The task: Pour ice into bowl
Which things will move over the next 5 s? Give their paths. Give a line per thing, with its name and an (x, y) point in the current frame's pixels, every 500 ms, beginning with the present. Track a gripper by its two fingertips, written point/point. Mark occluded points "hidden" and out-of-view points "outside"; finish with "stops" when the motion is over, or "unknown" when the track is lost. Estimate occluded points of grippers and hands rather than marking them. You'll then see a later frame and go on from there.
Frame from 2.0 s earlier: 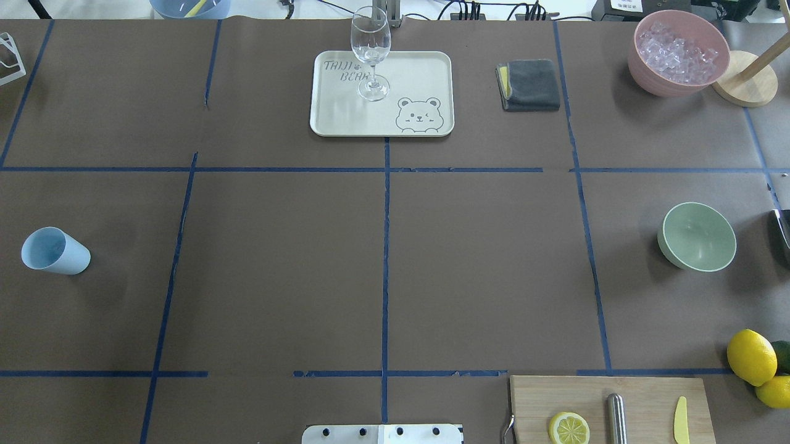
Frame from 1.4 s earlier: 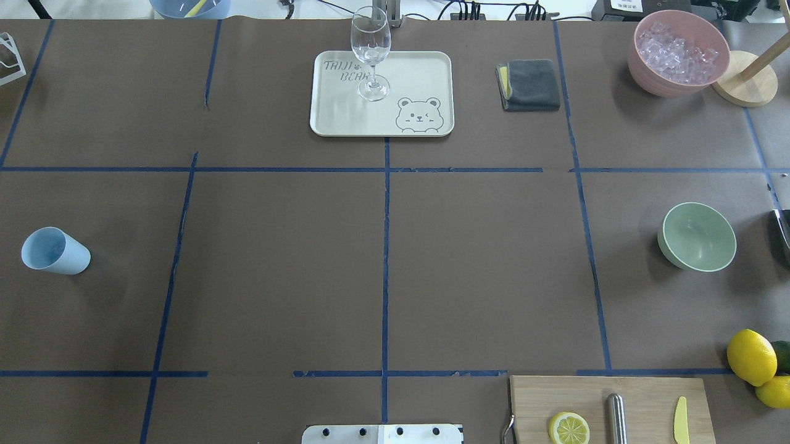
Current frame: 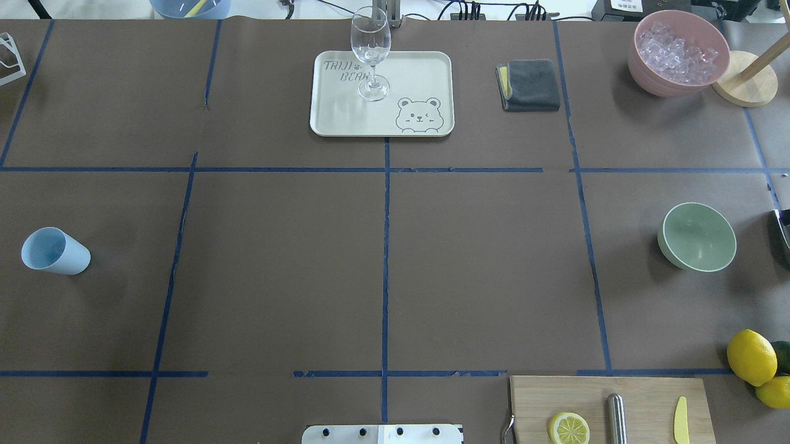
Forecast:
green bowl: (697, 237) (697, 237) (697, 237) (689, 233) (621, 207) (467, 217) (336, 233) (315, 248) (317, 255) stops
robot's right gripper: (766, 222)/outside (729, 222)/(771, 218) (701, 228)/(738, 227) (699, 229)/(710, 229) (668, 218)/(670, 219) (497, 232)/(499, 233) (363, 253)/(365, 254) (347, 268)/(349, 269) (334, 257)/(360, 272) (381, 207)/(423, 237) (411, 197)/(452, 226)

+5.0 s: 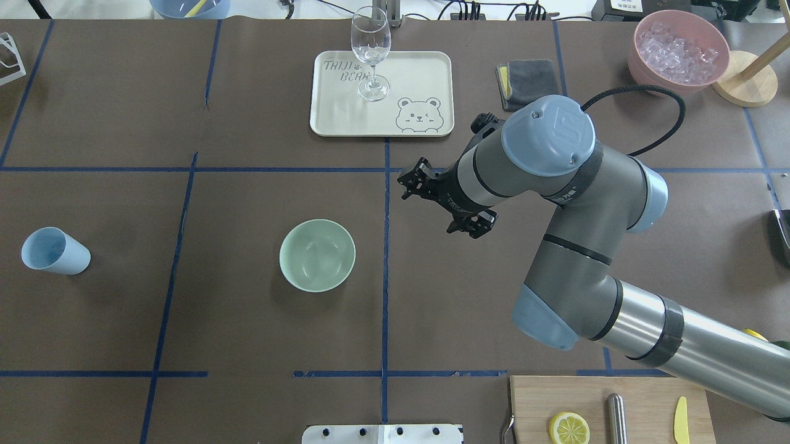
robot's left gripper: outside outside outside/(14, 237) (5, 263)/(50, 264) (6, 266)/(53, 268) (24, 264)/(70, 266) (31, 260)/(78, 262) (29, 250)/(76, 250) (37, 242)/(84, 242) (42, 239)/(88, 238) (49, 233)/(85, 234)
robot's right gripper: (412, 197)/(453, 226) (421, 198)/(464, 224) (426, 192)/(468, 218) (438, 189)/(480, 216) (444, 189)/(486, 216) (448, 188)/(491, 216) stops

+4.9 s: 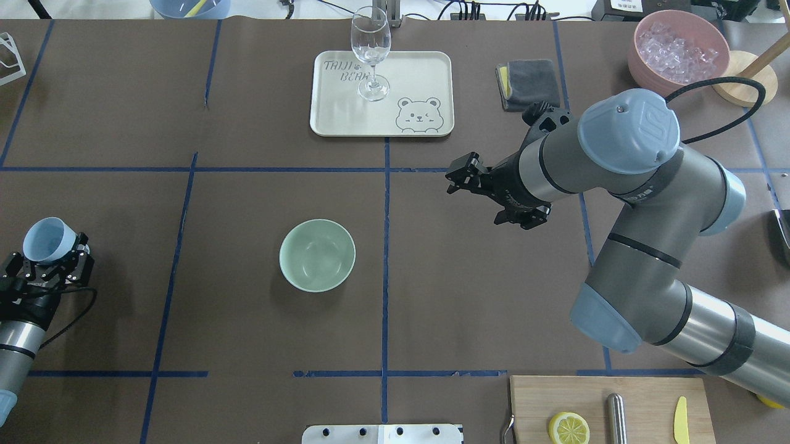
light blue cup: (52, 242) (78, 230) (147, 225) (211, 236) (267, 243) (280, 236) (272, 228) (267, 226) (268, 225) (270, 226) (252, 232)
clear ice cubes: hidden hidden (174, 228) (213, 241) (266, 248) (283, 241) (291, 234) (312, 251) (318, 259) stops
robot's left gripper: (46, 235)/(86, 235) (69, 222)/(106, 227) (147, 206)/(184, 217) (207, 216)/(244, 234) (266, 219)/(297, 241) (277, 207)/(293, 231) (279, 202)/(279, 224) (281, 203)/(269, 223) (284, 201)/(267, 221) (282, 199)/(273, 222) (250, 207)/(263, 233)
robot's right gripper: (451, 190)/(494, 218) (451, 190)/(494, 218) (454, 191)/(497, 219) (464, 196)/(507, 224) (466, 199)/(509, 227) (465, 199)/(508, 226) (464, 198)/(507, 226) stops

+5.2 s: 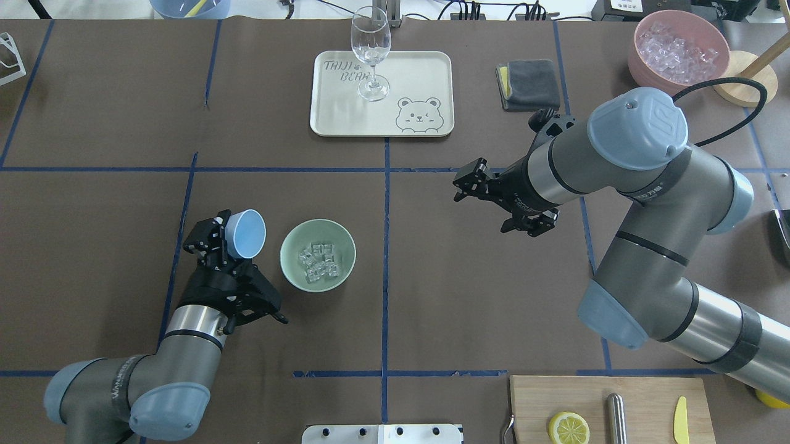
light blue cup: (241, 234) (187, 236) (120, 240) (70, 242) (46, 244) (41, 248) (48, 250) (51, 251) (54, 252) (60, 257) (59, 258)
robot's left gripper: (226, 211)/(248, 236) (159, 226)/(197, 237) (87, 235)/(128, 237) (57, 235)/(97, 234) (39, 239)/(75, 235) (37, 242)/(72, 238) (44, 243)/(79, 240) (45, 242)/(82, 240) (44, 248)/(94, 247) (43, 259)/(92, 263) (31, 277)/(76, 291)

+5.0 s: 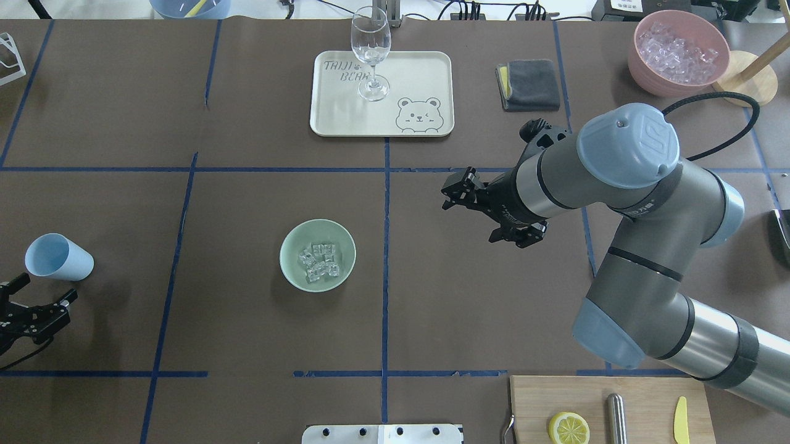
green bowl: (317, 255) (317, 255) (317, 255) (317, 255) (317, 255) (317, 255) (317, 255) (322, 248) (393, 235) (527, 229) (625, 230)
clear ice cubes: (318, 260) (318, 260) (318, 260) (318, 260) (318, 260) (318, 260) (318, 261) (322, 255) (388, 243) (516, 239) (610, 239)
robot's left gripper: (32, 278)/(76, 293) (10, 297)/(49, 322) outside outside outside outside outside stops
robot's right gripper: (447, 206)/(489, 236) (441, 209)/(484, 238) (423, 219)/(467, 248) (393, 240)/(438, 268) (341, 245)/(385, 271) (328, 248)/(372, 266) (335, 260)/(370, 273) (350, 265)/(354, 266) (415, 247)/(418, 248) (561, 237)/(563, 238) (677, 230)/(680, 230)

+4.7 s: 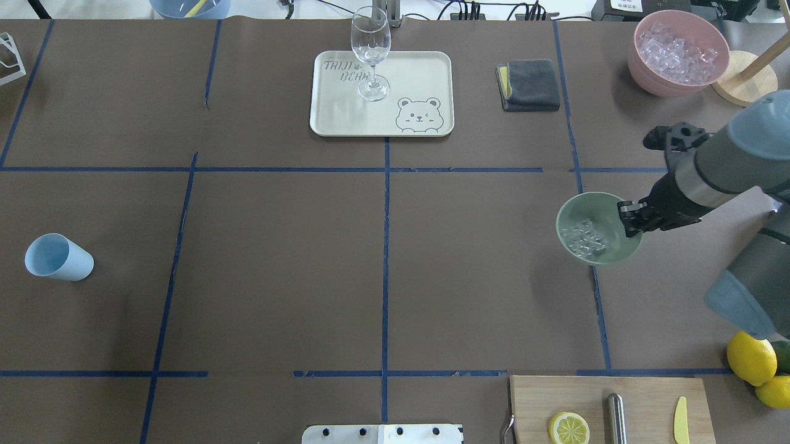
green bowl: (599, 228) (648, 231) (667, 233) (664, 234) stops
clear ice cubes: (584, 238) (632, 241) (652, 242) stops
robot's right gripper: (627, 233)/(630, 233) (691, 233)/(694, 233) (689, 235)/(691, 235) (684, 235)/(687, 235) (681, 240)/(683, 240) (677, 239)/(685, 240) (675, 227)/(710, 229) (729, 219)/(767, 220) outside outside outside

